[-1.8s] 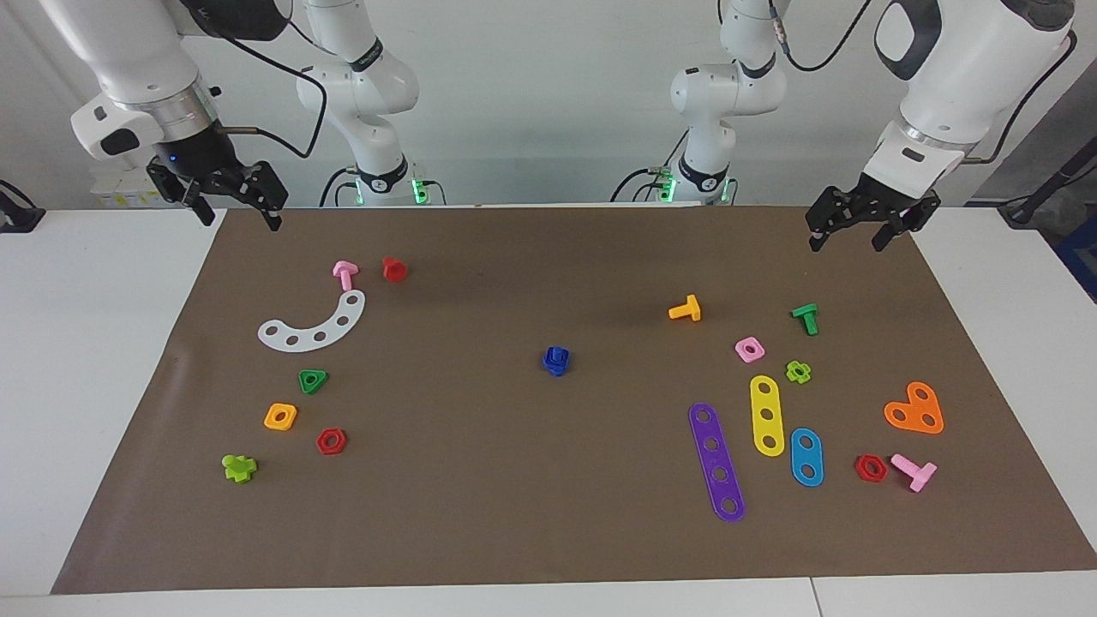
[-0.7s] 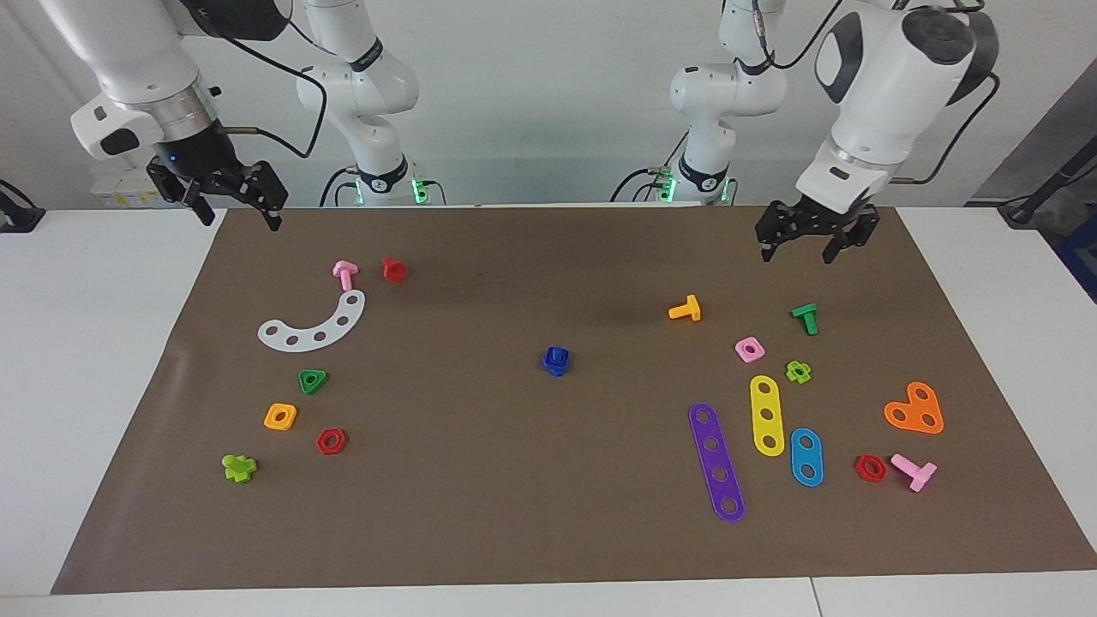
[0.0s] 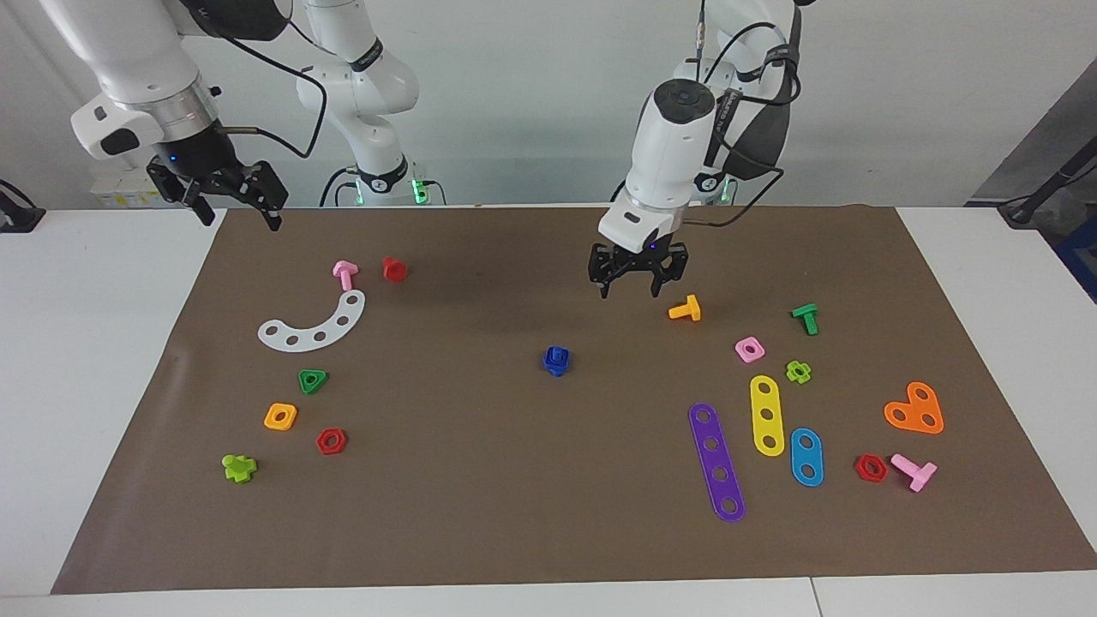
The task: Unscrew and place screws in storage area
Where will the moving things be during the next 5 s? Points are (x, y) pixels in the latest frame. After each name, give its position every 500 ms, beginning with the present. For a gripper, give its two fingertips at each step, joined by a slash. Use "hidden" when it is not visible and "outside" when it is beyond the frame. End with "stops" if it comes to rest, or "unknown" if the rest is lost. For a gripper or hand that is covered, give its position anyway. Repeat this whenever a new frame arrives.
robot's left gripper: (606, 294)/(653, 293) (560, 330)/(606, 328) (536, 355)/(579, 355) (536, 359)/(576, 362) (537, 358)/(576, 364) (537, 357)/(573, 363) stops

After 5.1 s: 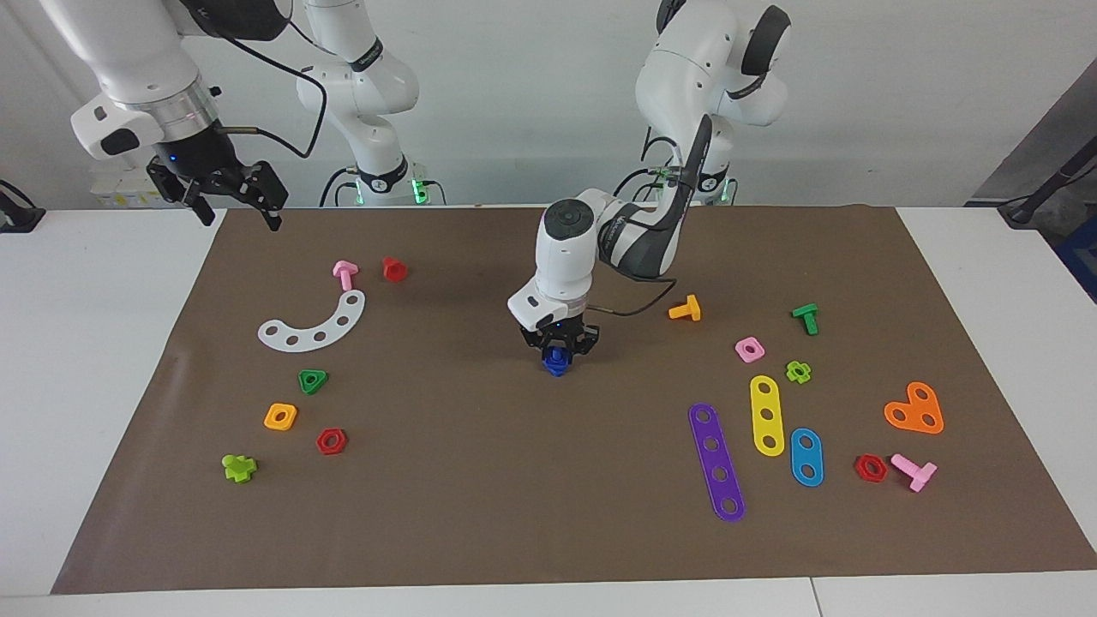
blue square nut: (557, 355) (557, 351) (559, 345) (586, 346) (672, 361) (700, 365) stops
robot's left gripper: (545, 358)/(567, 361) (546, 353)/(569, 356) (547, 345)/(571, 348) (571, 345)/(596, 347) (656, 360)/(681, 365) (692, 366)/(715, 372) (692, 350)/(737, 360) (777, 317)/(832, 322) (846, 266)/(905, 265) (838, 238)/(896, 235) (838, 235)/(896, 231)
robot's right gripper: (212, 221)/(274, 226) (212, 221)/(274, 226) (212, 221)/(274, 226) (212, 221)/(274, 226) (215, 221)/(277, 226) (301, 257)/(362, 258) (439, 311)/(493, 313) (514, 340)/(564, 342) (536, 361)/(578, 363) (545, 360)/(577, 361) (547, 362)/(570, 363)

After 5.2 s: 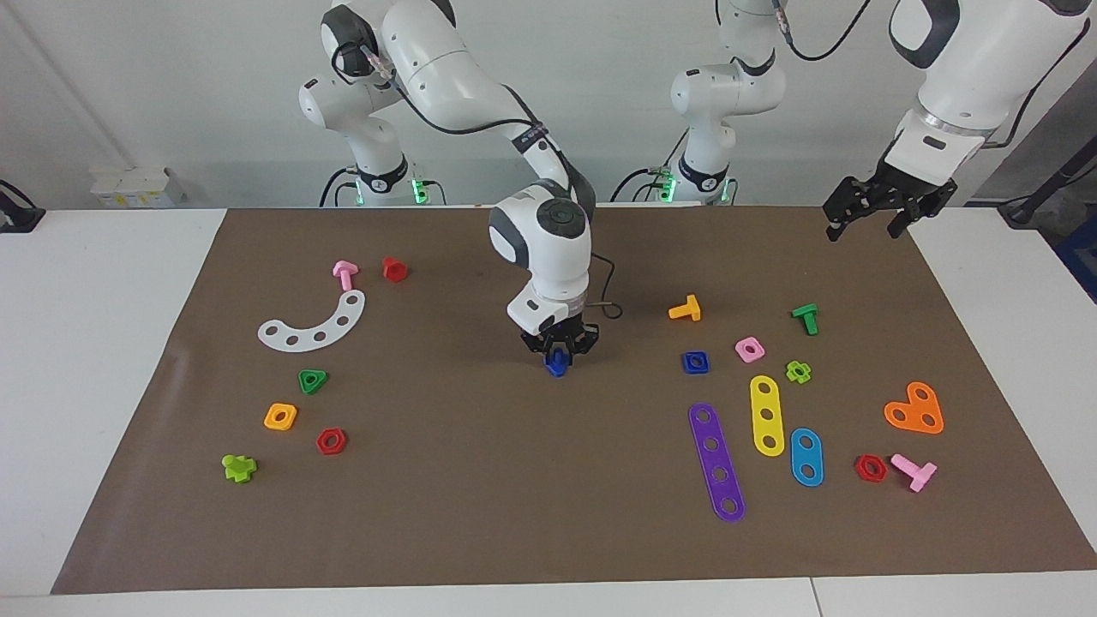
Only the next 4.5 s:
blue triangle-head screw: (555, 363) (554, 363) (496, 359) (383, 371) (341, 383) (351, 385) stops
robot's right gripper: (548, 362)/(569, 363) (554, 363)/(563, 363) (522, 360)/(532, 361) (365, 367)/(377, 367) (338, 384)/(349, 385) (346, 385)/(356, 385) (320, 376)/(359, 378) (250, 284)/(308, 288) (215, 210)/(275, 215) (225, 212)/(285, 217)

